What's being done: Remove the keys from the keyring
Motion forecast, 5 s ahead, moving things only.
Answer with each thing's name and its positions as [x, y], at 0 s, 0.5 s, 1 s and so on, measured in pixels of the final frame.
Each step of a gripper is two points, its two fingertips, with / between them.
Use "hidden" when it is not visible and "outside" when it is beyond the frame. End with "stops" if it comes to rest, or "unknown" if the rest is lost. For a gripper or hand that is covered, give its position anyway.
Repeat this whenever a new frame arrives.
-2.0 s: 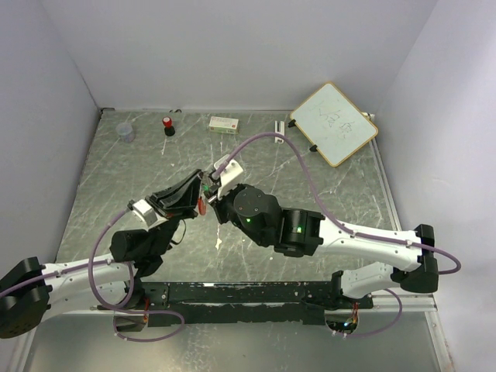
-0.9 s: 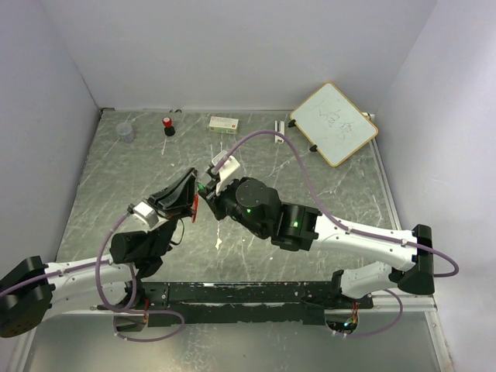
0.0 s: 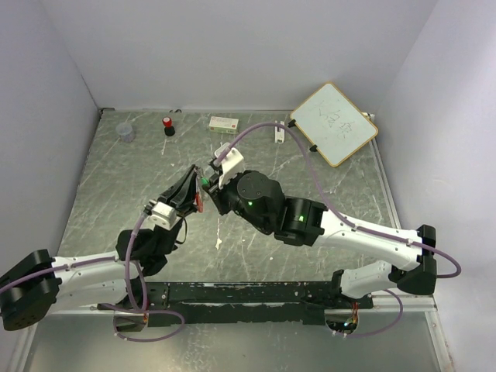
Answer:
metal keyring plate with red handle: [199, 191] [201, 192] [199, 191] [200, 191] [203, 192] [206, 194] [206, 192] [212, 191] stops
small green key: [205, 181] [207, 179] [206, 178] [205, 175] [206, 173] [207, 171] [209, 169] hidden hidden hidden hidden
robot's left gripper: [194, 164]/[194, 164] [193, 166]/[193, 166] [195, 167]/[195, 167] [193, 166]/[193, 166] [201, 167]/[201, 167] [207, 168]/[207, 168] [203, 167]/[203, 167] [208, 167]/[208, 167] [213, 165]/[214, 166] [191, 170]/[200, 175] [193, 170]/[201, 176]
robot's right gripper: [204, 186]/[205, 185] [208, 184]/[209, 183] [208, 184]/[210, 182] [208, 179]/[209, 178] [208, 177]/[210, 176] [210, 176]/[212, 174] [212, 174]/[214, 172] [211, 172]/[213, 171] [213, 170]/[215, 168] stops

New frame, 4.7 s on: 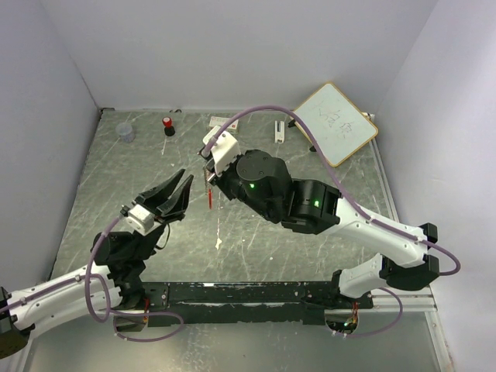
metal keyring plate with red handle: [208, 188] [211, 192] [215, 195] [217, 195] [217, 192] [217, 189] [216, 191] [210, 198] [204, 200] [208, 200] [209, 198]
small green key: hidden hidden hidden hidden hidden [208, 164] [206, 166] [203, 172] [201, 174] [203, 172] [205, 172]
robot's left gripper: [185, 169]/[193, 174] [199, 172]/[207, 178] [203, 170]/[208, 175] [208, 171]/[211, 174] [210, 170]/[210, 170] [208, 163]/[208, 163] [212, 159]/[212, 159] [203, 161]/[205, 162] [187, 174]/[196, 181] [186, 176]/[193, 183] [189, 164]/[196, 168]
robot's right gripper: [212, 166]/[214, 164] [212, 168]/[213, 167] [212, 169]/[214, 167] [212, 170]/[214, 168] [211, 170]/[213, 169] [210, 171]/[212, 169] [210, 169]/[211, 168] [204, 177]/[205, 175] [204, 178]/[205, 176] [206, 176]/[207, 174] [207, 176]/[209, 174]

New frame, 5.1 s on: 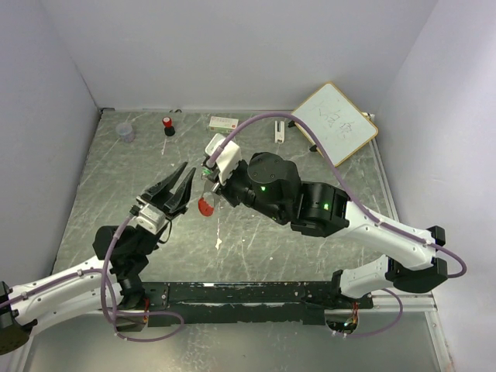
metal keyring plate with red handle: [208, 197] [204, 196] [213, 199] [225, 196] [223, 202] [217, 201] [224, 207] [231, 206] [225, 204] [217, 202] [218, 199]
robot's left gripper: [187, 162]/[195, 167] [197, 165]/[204, 170] [198, 169]/[204, 174] [204, 170]/[209, 175] [207, 172]/[212, 178] [208, 175]/[212, 180] [214, 177]/[218, 183] [219, 176]/[223, 182] [204, 153]/[208, 157] [205, 154]/[209, 158] [214, 157]/[217, 162]
robot's right gripper: [209, 175]/[210, 173] [209, 174]/[210, 172] [211, 174]/[212, 172] [212, 174]/[214, 172] [213, 176]/[214, 174] [215, 176]/[217, 174] [216, 178]/[217, 176] [219, 180]/[220, 177] [216, 188]/[216, 186] [218, 186]/[218, 184] [233, 168]/[234, 166]

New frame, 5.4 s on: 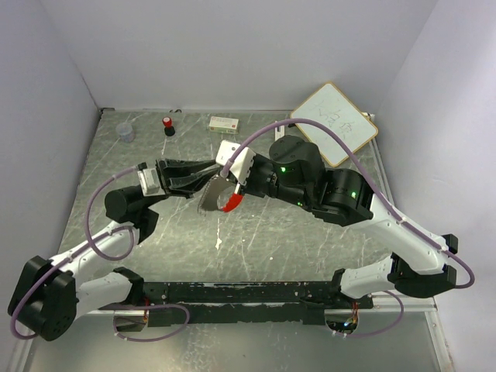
metal keyring plate with red handle: [219, 195] [229, 185] [225, 200] [222, 204] [222, 199] [229, 189] [230, 200] [229, 201] [227, 195] [230, 192] [231, 197]
robot's left gripper: [217, 161]/[219, 168] [217, 160]/[219, 171] [223, 161]/[224, 173] [225, 162]/[226, 172] [222, 164]/[223, 173] [224, 164]/[224, 174] [226, 167]/[226, 177] [227, 167]/[227, 177] [228, 164]/[228, 174] [227, 162]/[228, 168] [228, 161]/[228, 161]
robot's right gripper: [232, 170]/[233, 167] [231, 171]/[232, 169] [231, 171]/[231, 169] [230, 171]/[231, 169] [230, 171]/[230, 169] [228, 172]/[229, 170] [228, 170]/[229, 168] [226, 170]/[227, 168] [225, 166]/[226, 163] [222, 161]/[223, 159] [222, 155]/[223, 153]

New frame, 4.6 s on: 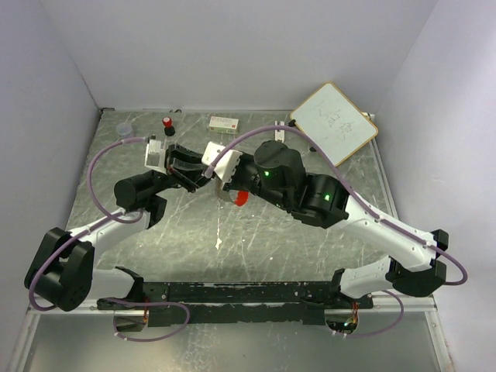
metal keyring plate with red handle: [230, 192] [232, 198] [232, 187] [230, 174] [233, 155] [230, 149] [235, 147] [226, 176] [227, 192] [228, 186] [228, 186]
robot's left gripper: [227, 163]/[227, 167] [227, 161]/[227, 161] [226, 152]/[226, 152] [225, 140]/[225, 140] [221, 140]/[221, 140] [218, 145]/[218, 145] [212, 143]/[212, 143] [215, 157]/[215, 157] [221, 170]/[221, 170] [220, 164]/[220, 164] [211, 167]/[214, 167]
robot's right gripper: [222, 160]/[223, 158] [222, 154]/[223, 152] [223, 149]/[224, 147] [225, 150]/[226, 147] [220, 155]/[221, 153] [226, 156]/[227, 154] [239, 148]/[241, 147] [260, 133]/[261, 132] [267, 147]/[268, 146] [266, 162]/[267, 161] [267, 169]/[268, 169]

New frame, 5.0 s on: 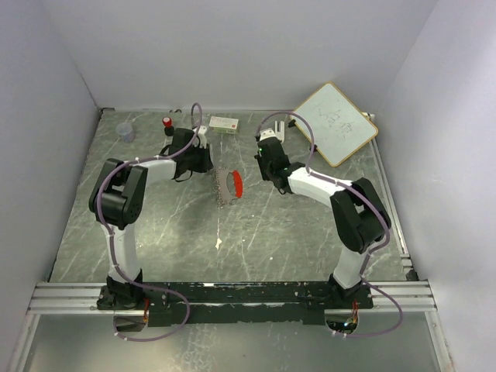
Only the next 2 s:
robot's left gripper: [210, 166]/[213, 167] [202, 160]/[208, 162] [197, 161]/[205, 163] [184, 158]/[205, 163] [166, 163]/[189, 167]
robot's right gripper: [267, 169]/[268, 169] [267, 176]/[269, 176] [259, 179]/[272, 175] [255, 168]/[280, 162] [290, 162]/[318, 165]

